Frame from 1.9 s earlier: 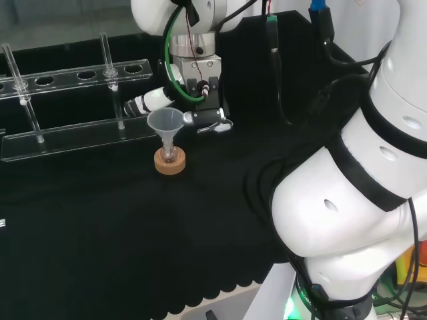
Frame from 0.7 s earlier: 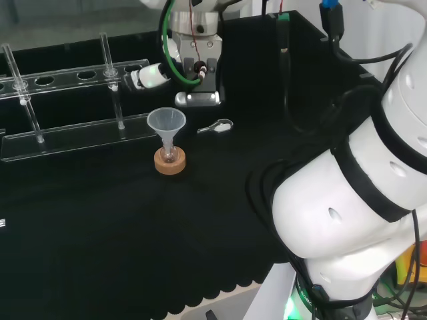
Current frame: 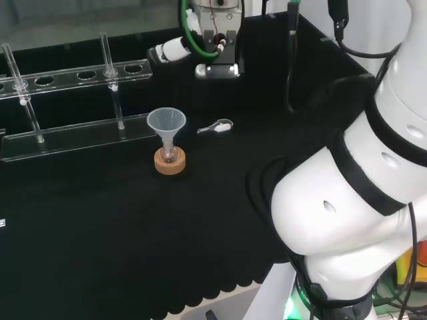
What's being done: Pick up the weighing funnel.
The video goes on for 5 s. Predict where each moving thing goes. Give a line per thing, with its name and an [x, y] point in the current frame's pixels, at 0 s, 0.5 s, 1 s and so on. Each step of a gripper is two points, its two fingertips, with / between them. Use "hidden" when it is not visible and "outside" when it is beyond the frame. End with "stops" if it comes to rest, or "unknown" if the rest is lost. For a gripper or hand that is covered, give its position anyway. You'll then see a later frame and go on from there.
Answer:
two-finger robot gripper: [150, 57]/[180, 17] [170, 63]/[200, 28] [183, 67]/[214, 34] [193, 63]/[223, 29] [203, 59]/[221, 21] [221, 60]/[229, 19] [236, 69]/[238, 28] [234, 82]/[240, 46] [223, 95]/[232, 60] [215, 109]/[223, 73] [209, 119]/[217, 82]

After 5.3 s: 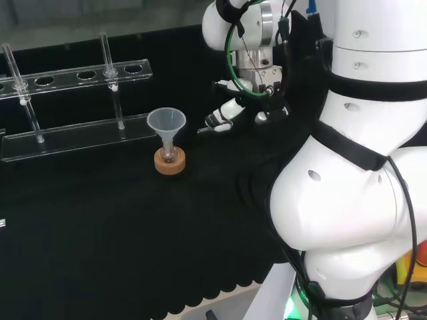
two-finger robot gripper: [207, 123]/[213, 86] [204, 125]/[210, 90] [205, 129]/[213, 97] [205, 135]/[213, 105] [207, 137]/[213, 111] [209, 137]/[215, 114] [212, 137]/[216, 117] [213, 137]/[217, 119] stops

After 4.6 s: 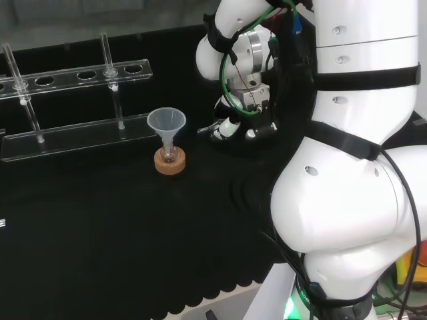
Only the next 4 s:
clear glass weighing funnel with white powder: [217, 127] [217, 127] [217, 126] [218, 126] [218, 125] [219, 119] [220, 113] [222, 101] [221, 99]
two-finger robot gripper: [213, 137]/[216, 121] [213, 137]/[216, 121] [214, 136]/[216, 121] [214, 135]/[217, 120] [215, 134]/[218, 119] [216, 128]/[218, 114] [216, 122]/[219, 108] [218, 110]/[221, 96] [218, 107]/[220, 93]

